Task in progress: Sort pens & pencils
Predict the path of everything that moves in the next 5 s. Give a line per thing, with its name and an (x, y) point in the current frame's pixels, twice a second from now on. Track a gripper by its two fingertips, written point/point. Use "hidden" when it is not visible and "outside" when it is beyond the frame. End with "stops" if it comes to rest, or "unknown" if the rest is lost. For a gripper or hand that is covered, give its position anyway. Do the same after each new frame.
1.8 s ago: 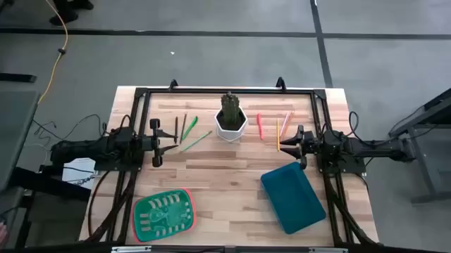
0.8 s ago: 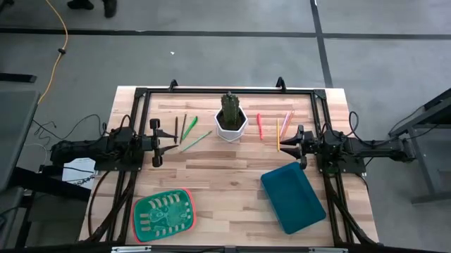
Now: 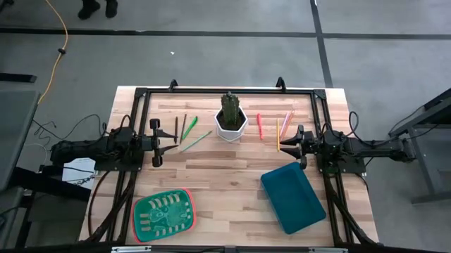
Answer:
robot's left gripper: (178, 138)/(179, 146) (178, 138)/(179, 146) (178, 138)/(178, 146) (169, 127)/(167, 132) (142, 102)/(140, 106) (122, 97)/(117, 101) (120, 91)/(119, 99) (151, 100)/(153, 106) (161, 109)/(162, 111) (156, 111)/(157, 114) (156, 111)/(157, 113)
robot's right gripper: (279, 149)/(279, 144) (279, 149)/(279, 144) (280, 148)/(279, 143) (293, 124)/(291, 123) (308, 107)/(305, 107) (316, 105)/(312, 104) (280, 103)/(281, 99) (268, 109)/(269, 108) (269, 121)/(270, 120) (274, 135)/(278, 133) (264, 128)/(269, 126)

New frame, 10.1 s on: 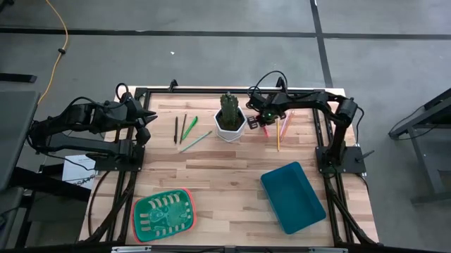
red pen: (264, 126) (266, 118) (270, 109) (270, 117) (268, 127) (261, 141) (257, 159) (267, 179) (283, 194) (288, 198) (288, 197)
robot's left gripper: (156, 114)/(158, 116) (156, 114)/(158, 116) (155, 115)/(156, 118) (158, 116)/(159, 119) (172, 124)/(172, 126) (196, 145)/(196, 147) (211, 166)/(211, 169) (211, 177)/(211, 180) (210, 178)/(210, 181) (209, 176)/(209, 179) (191, 157)/(191, 160)
robot's right gripper: (264, 125)/(265, 125) (265, 118)/(266, 117) (268, 107)/(269, 106) (274, 109)/(275, 108) (265, 128)/(266, 128) (259, 146)/(260, 145) (256, 157)/(256, 156) (268, 181)/(269, 180) (284, 194)/(285, 193) (288, 199)/(290, 198) (284, 191)/(288, 189)

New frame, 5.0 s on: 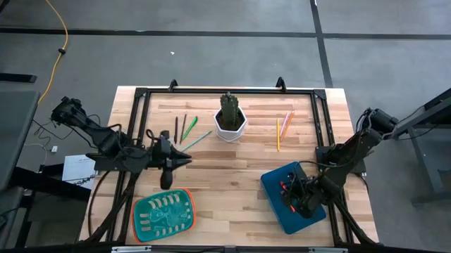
robot's left gripper: (191, 157)/(191, 160) (178, 146)/(179, 148) (181, 130)/(182, 133) (186, 118)/(186, 120) (187, 126)/(188, 129) stops
robot's right gripper: (284, 191)/(288, 189) (274, 162)/(277, 161) (275, 130)/(279, 129) (283, 119)/(287, 119) (281, 128)/(285, 128) (283, 122)/(287, 122) (283, 121)/(288, 122) (281, 125)/(286, 125) (282, 125)/(285, 125) (282, 125)/(284, 125) (277, 119)/(278, 119)

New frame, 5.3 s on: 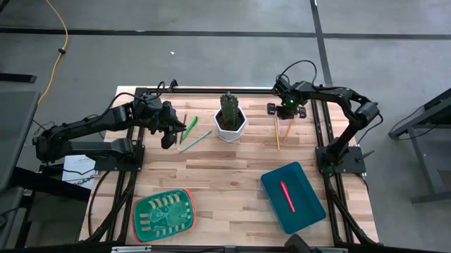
pale pink pen: (278, 124) (278, 124) (277, 124) (279, 124) (285, 126) (282, 121) (279, 116) (277, 118) (276, 123) (277, 136) (286, 175)
robot's right gripper: (280, 120)/(281, 120) (276, 116)/(277, 117) (274, 119)/(278, 119) (278, 120)/(281, 120) (285, 123)/(288, 123) (284, 121)/(285, 121) (277, 110)/(278, 110) (270, 115)/(271, 115) (271, 119)/(271, 119) (278, 132)/(278, 132) (282, 167)/(283, 167)

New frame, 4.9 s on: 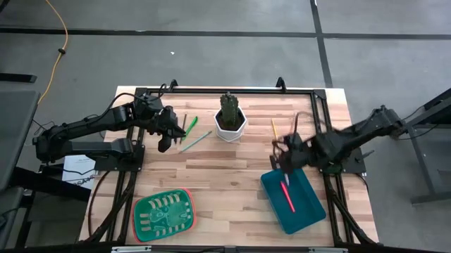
pale pink pen: (285, 171) (290, 193) hidden (301, 188) stops
robot's left gripper: (185, 134)/(185, 136) (185, 135)/(185, 137) (181, 143)/(181, 145) (187, 143)/(187, 145) stops
robot's right gripper: (282, 160)/(283, 160) (289, 182)/(290, 182) (287, 184)/(292, 183) (281, 157)/(286, 156) (275, 131)/(279, 131) (274, 135)/(279, 135) (274, 139)/(279, 138) (274, 134)/(278, 134) stops

